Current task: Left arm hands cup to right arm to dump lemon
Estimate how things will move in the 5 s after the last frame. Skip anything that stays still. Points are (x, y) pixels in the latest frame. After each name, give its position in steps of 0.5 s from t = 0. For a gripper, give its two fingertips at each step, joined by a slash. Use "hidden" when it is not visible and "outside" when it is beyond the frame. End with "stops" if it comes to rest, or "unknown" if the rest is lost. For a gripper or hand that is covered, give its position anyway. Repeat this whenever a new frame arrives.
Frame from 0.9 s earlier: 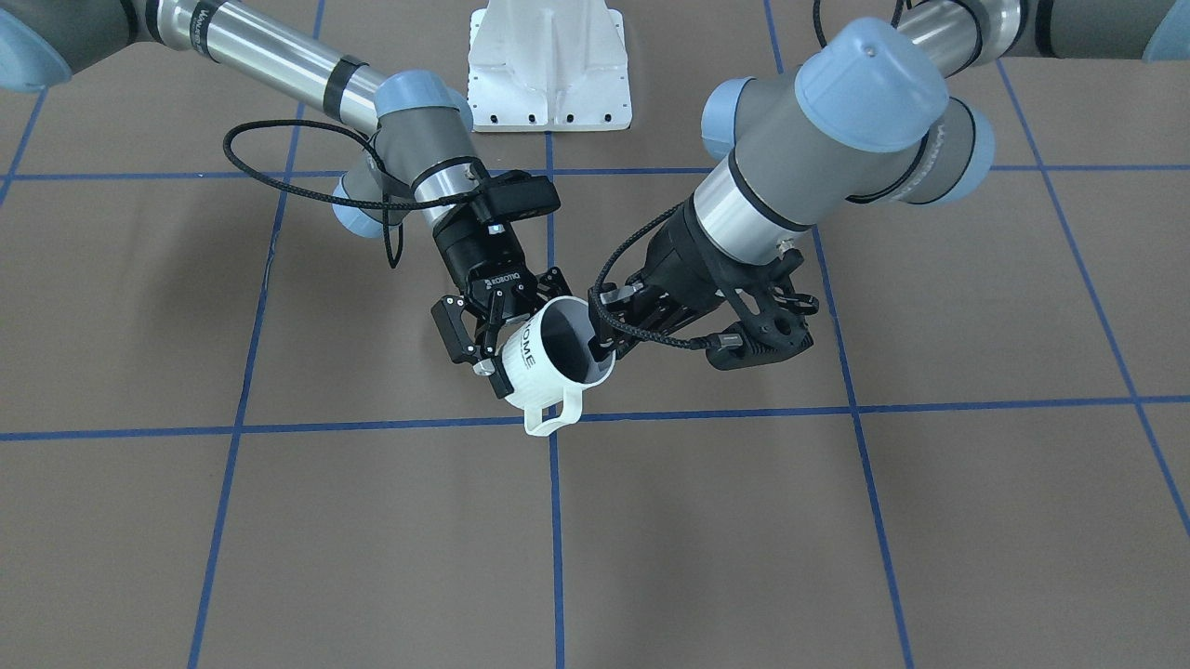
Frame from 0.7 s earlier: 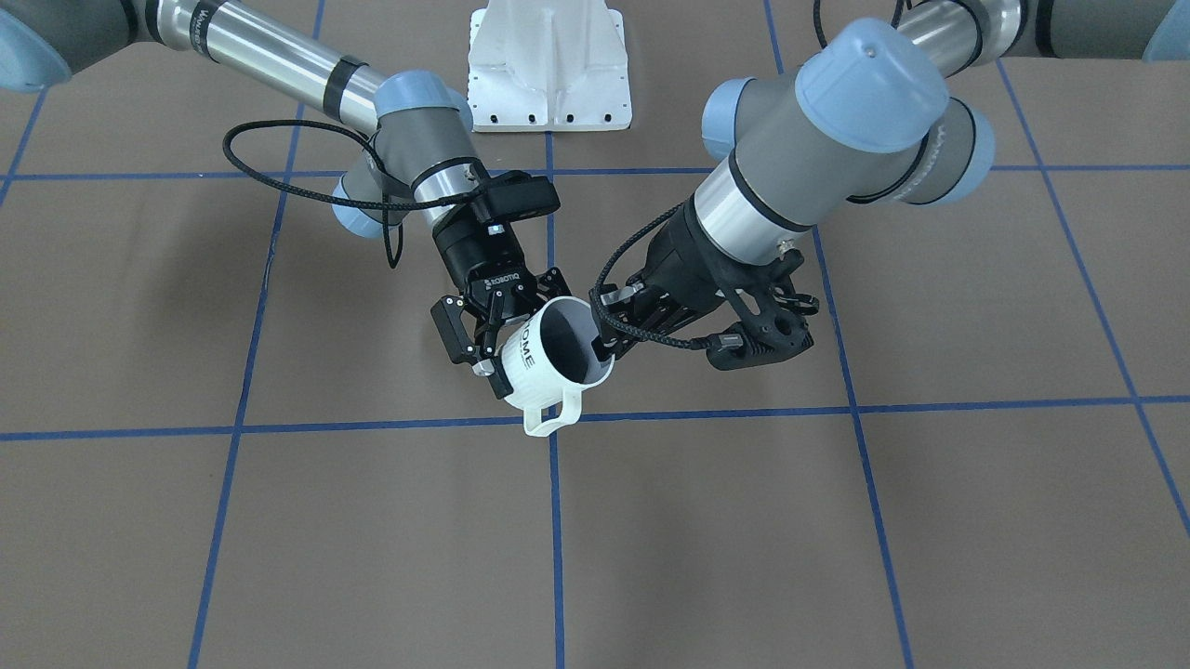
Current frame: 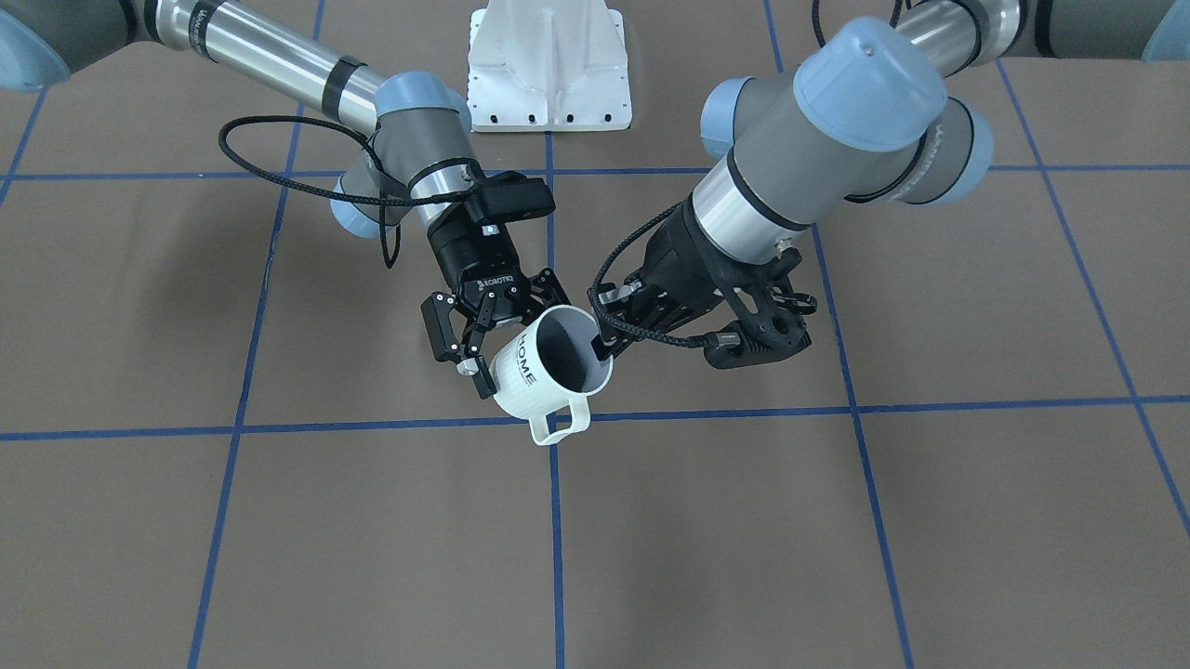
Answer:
white mug: (550, 368) (550, 368) (553, 371) (567, 377) (643, 401) (722, 418) (820, 390) (915, 361) (991, 325) (1000, 320) (1009, 315)
robot's left gripper: (602, 352)/(598, 352) (602, 352)/(598, 352) (602, 352)/(598, 352) (610, 359)/(606, 360) (667, 384)/(664, 384) (766, 404)/(763, 405) (863, 391)/(859, 391) (965, 353)/(961, 353) (1039, 320)/(1035, 319) (1052, 305)/(1049, 304) (1055, 306)/(1047, 304)
robot's right gripper: (562, 371)/(492, 396) (560, 367)/(490, 390) (555, 324)/(487, 344) (540, 278)/(470, 294) (516, 278)/(441, 292) (470, 346)/(384, 361) (382, 423)/(282, 455) (282, 443)/(175, 485) (155, 438)/(39, 487) (9, 424)/outside outside

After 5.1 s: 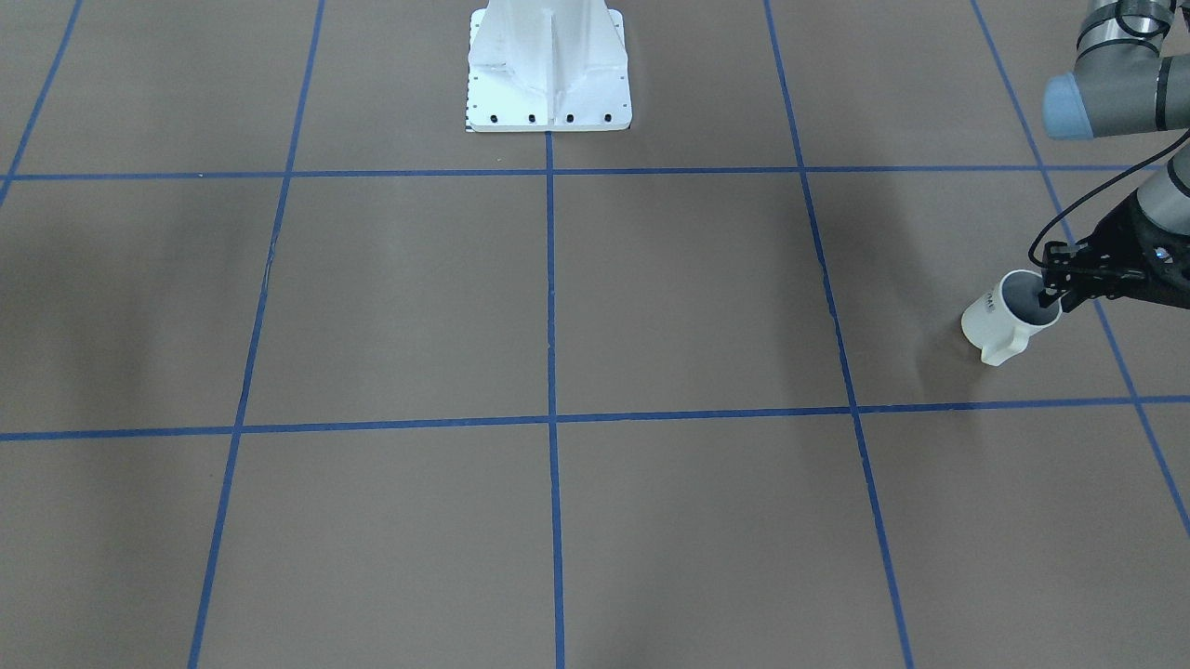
robot's left gripper: (1059, 307)/(1043, 303) (1134, 309)/(1066, 295) outside outside outside outside outside outside stops

